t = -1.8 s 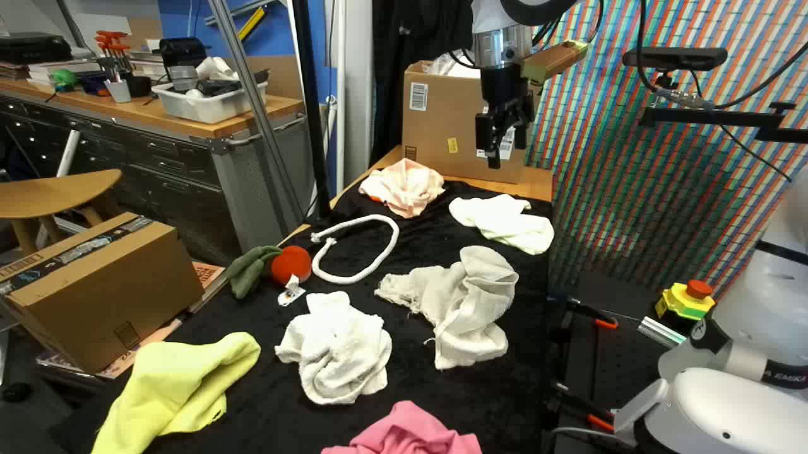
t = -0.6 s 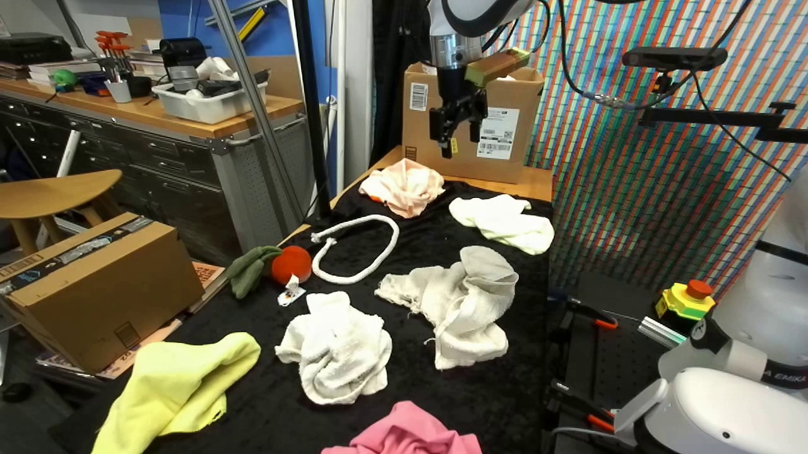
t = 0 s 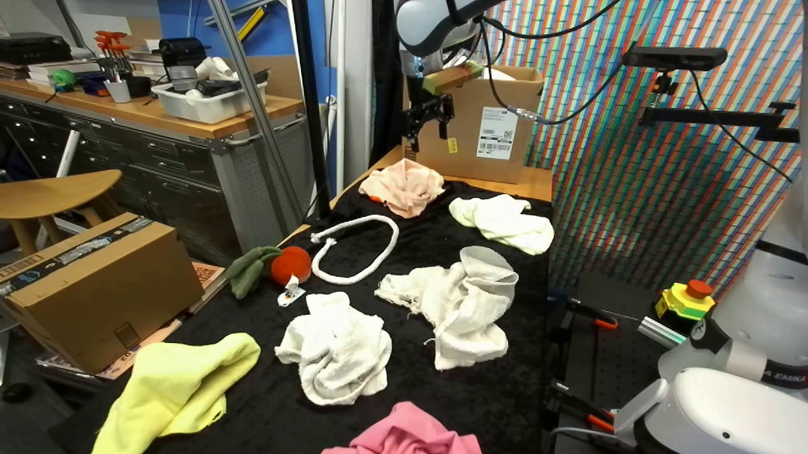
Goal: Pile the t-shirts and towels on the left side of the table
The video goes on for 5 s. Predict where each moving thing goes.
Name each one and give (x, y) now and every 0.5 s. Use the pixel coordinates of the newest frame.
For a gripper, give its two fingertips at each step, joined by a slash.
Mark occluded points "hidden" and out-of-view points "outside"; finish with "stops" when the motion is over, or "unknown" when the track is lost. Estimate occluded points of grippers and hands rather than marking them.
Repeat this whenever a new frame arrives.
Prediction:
gripper: (444, 138)/(419, 151) (433, 131)/(407, 143) (432, 137)/(407, 148) (439, 147)/(414, 156) (440, 151)/(414, 161) (438, 157)/(413, 167) (440, 169)/(414, 179) (449, 180)/(424, 189) (451, 191)/(426, 200) (443, 186)/(418, 194) (437, 186)/(412, 192)

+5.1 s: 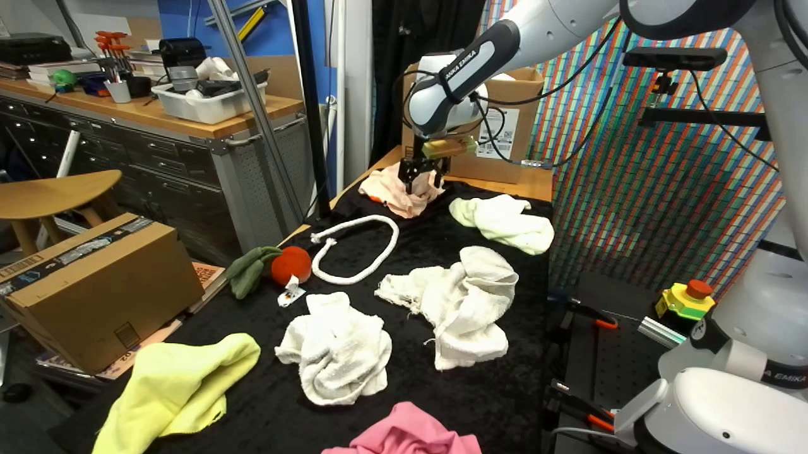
peach cloth: (403, 188) (403, 189) (403, 190) (404, 190) (407, 188) (409, 177) (407, 163) (398, 172) (386, 196) (376, 223) (376, 260)
gripper: (436, 187)/(411, 193) (426, 182)/(400, 187) (428, 181)/(401, 187) (429, 189)/(412, 193) (422, 186)/(420, 187) (420, 165)/(416, 166) (417, 139)/(414, 140) (400, 141)/(397, 143) (382, 166)/(380, 169) (379, 180)/(375, 188) (395, 169)/(379, 195)

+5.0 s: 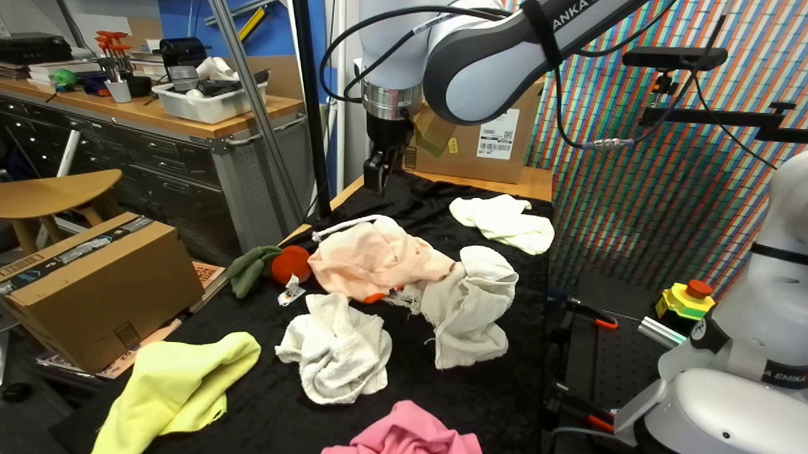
pale green cloth: (502, 222) (502, 222) (502, 222) (502, 222) (502, 222) (502, 222) (502, 223) (502, 223) (502, 223) (501, 222) (486, 214)
gripper: (395, 169)/(379, 195) (439, 175)/(419, 204) (481, 188)/(458, 212) (506, 200)/(481, 220) (518, 207)/(494, 224) (515, 210)/(491, 225) (505, 219)/(484, 232) (502, 217)/(483, 229) (499, 215)/(483, 226) (493, 222)/(488, 225) (486, 217)/(485, 218)

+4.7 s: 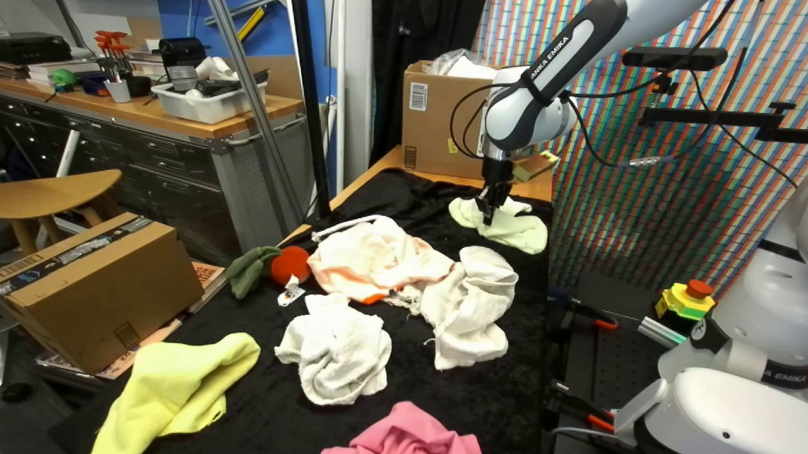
pale green cloth: (500, 222) (474, 207) (448, 193) (408, 188) (376, 197) (359, 220) (348, 248) (337, 277) stops
gripper: (490, 223)/(489, 223) (478, 204)/(477, 205) (449, 178)/(447, 179) (402, 166)/(400, 167) (367, 172)/(365, 173) (344, 203)/(342, 205) (328, 220)/(322, 223) (353, 213)/(326, 229) (414, 218)/(385, 242) (448, 232)/(423, 260) (486, 248)/(470, 280)

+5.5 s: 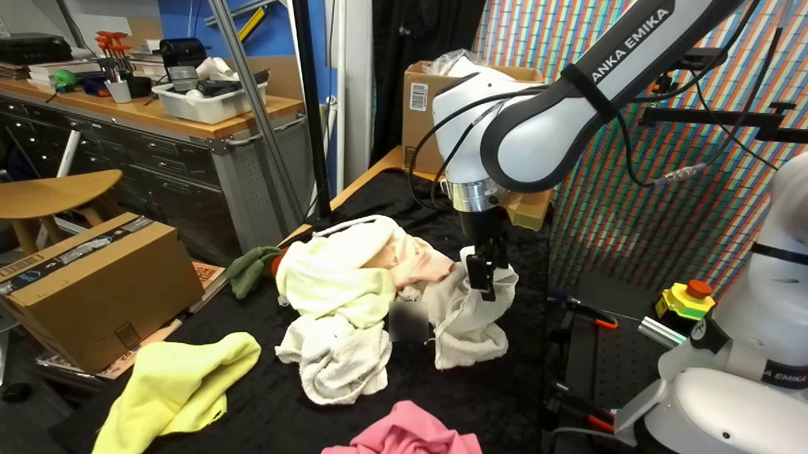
frayed off-white towel: (457, 304) (457, 304) (457, 304) (457, 304) (456, 300) (441, 281) (427, 277) (427, 284) stops
gripper: (502, 267)/(490, 297) (499, 262)/(485, 290) (492, 269)/(484, 285) (485, 272)/(484, 272) (476, 260)/(475, 261) (432, 217)/(431, 218) (371, 179)/(369, 179) (341, 170)/(339, 170) (353, 224)/(338, 235) (340, 255)/(310, 296) (313, 272)/(286, 319)

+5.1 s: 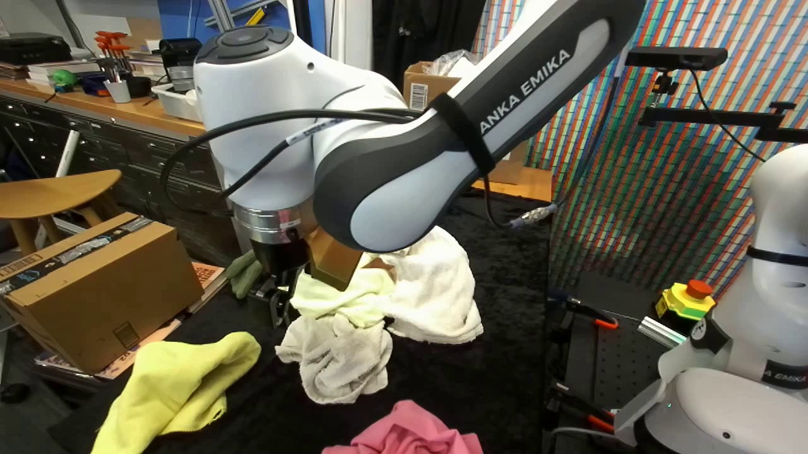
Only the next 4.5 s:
yellow cloth: (173, 390) (173, 390) (173, 390) (173, 390) (173, 390) (173, 388) (173, 386) (174, 384) (179, 378) (183, 375)
gripper: (310, 273)/(283, 320) (284, 297)/(263, 347) (265, 315)/(251, 368) (245, 324)/(231, 381) (229, 329)/(215, 386) (231, 323)/(217, 377) (235, 318)/(221, 356) (231, 331)/(228, 339) (233, 324)/(229, 332) (240, 274)/(235, 281)

